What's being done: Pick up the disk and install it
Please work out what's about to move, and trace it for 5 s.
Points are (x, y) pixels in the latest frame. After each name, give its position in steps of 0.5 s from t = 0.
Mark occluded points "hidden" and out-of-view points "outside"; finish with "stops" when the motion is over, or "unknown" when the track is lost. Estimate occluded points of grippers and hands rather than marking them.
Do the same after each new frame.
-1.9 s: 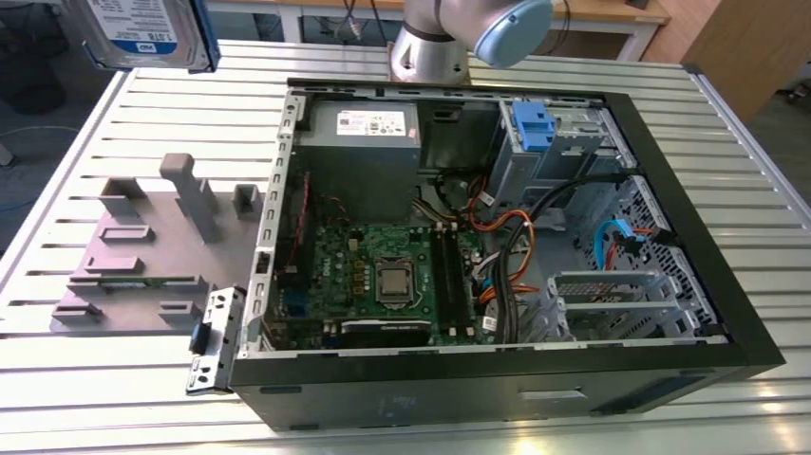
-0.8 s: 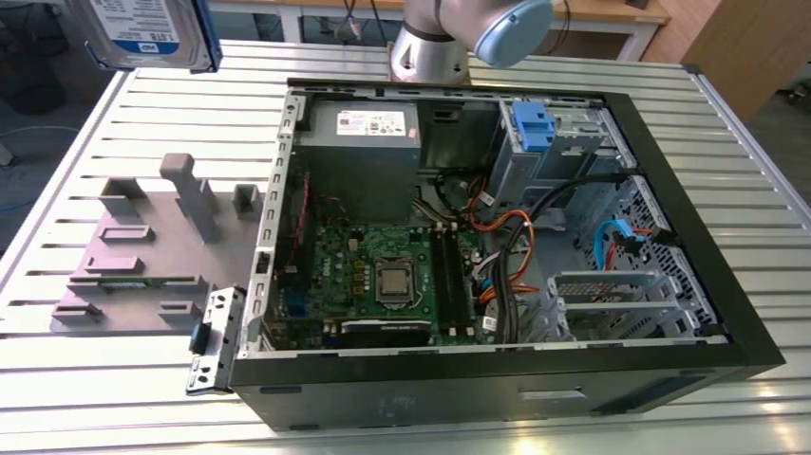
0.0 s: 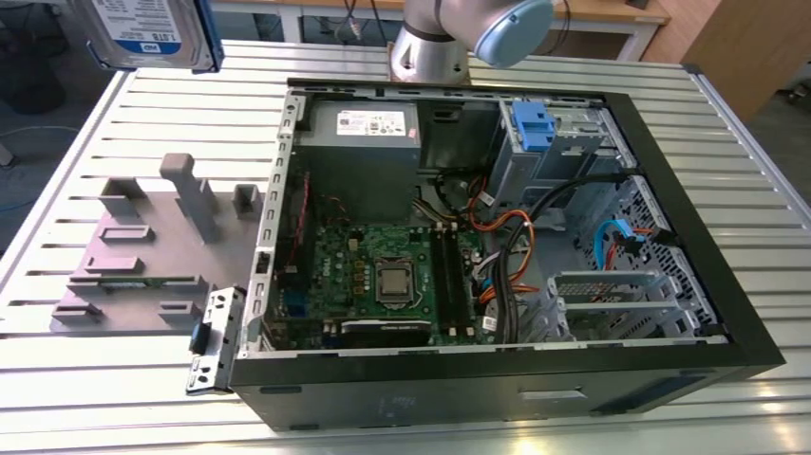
hard disk in blue caddy: (147, 25) (153, 25) (154, 25) (157, 25) (165, 25) (167, 25) (175, 26) (188, 27) (192, 27) (196, 27) (203, 27)

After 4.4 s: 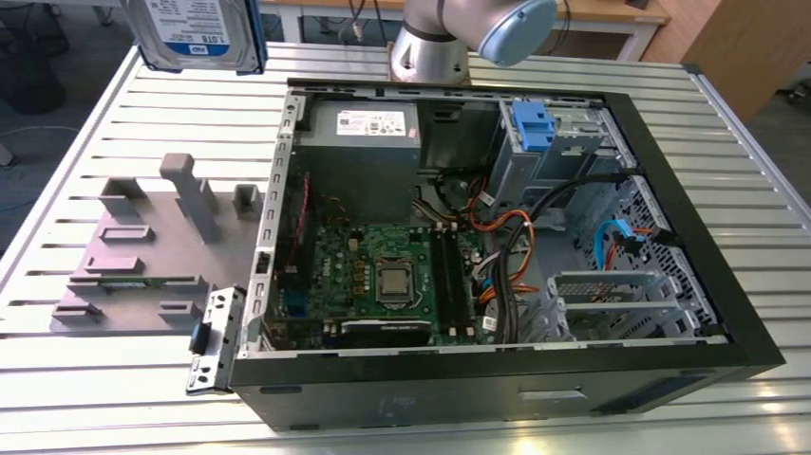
hard disk in blue caddy: (195, 27) (201, 27) (208, 27) (214, 27) (231, 27) (233, 27) stops

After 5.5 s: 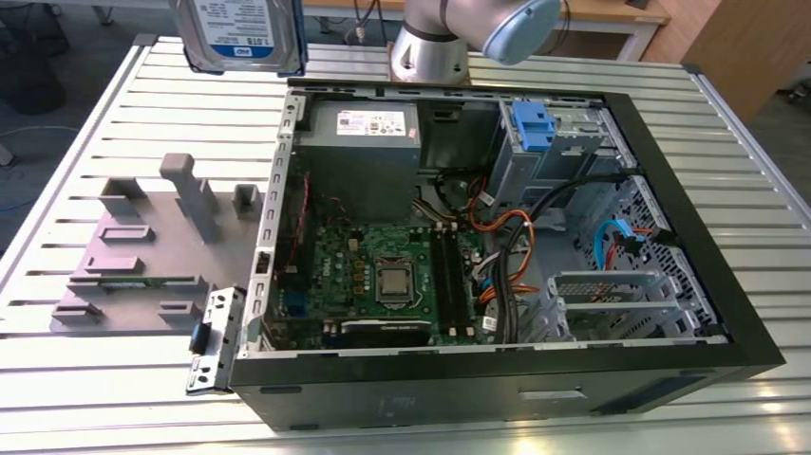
hard disk in blue caddy: (241, 27) (261, 27) (273, 28) (274, 28) (276, 28) (277, 28) (279, 28) stops

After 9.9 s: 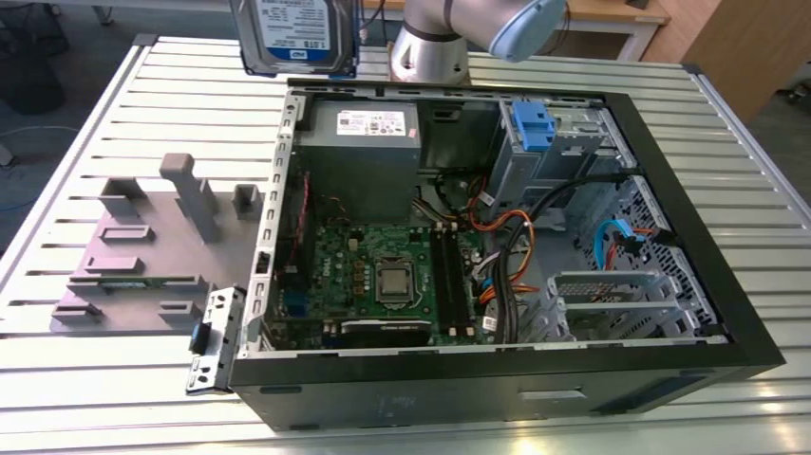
hard disk in blue caddy: (297, 28) (302, 28) (307, 29) (312, 29) (315, 29) (318, 29) (321, 29) (322, 29) stops

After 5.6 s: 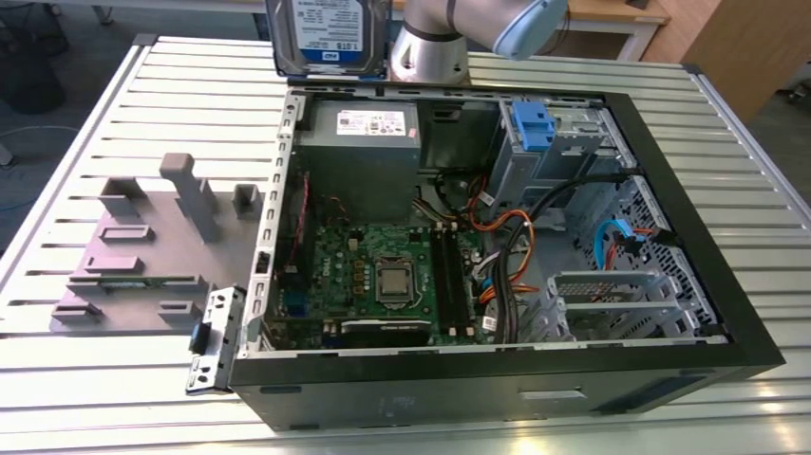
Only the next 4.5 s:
hard disk in blue caddy: (329, 29) (332, 29) (334, 29) (337, 29) (340, 29) (344, 29) (348, 29) (352, 29) (355, 30) (359, 30)

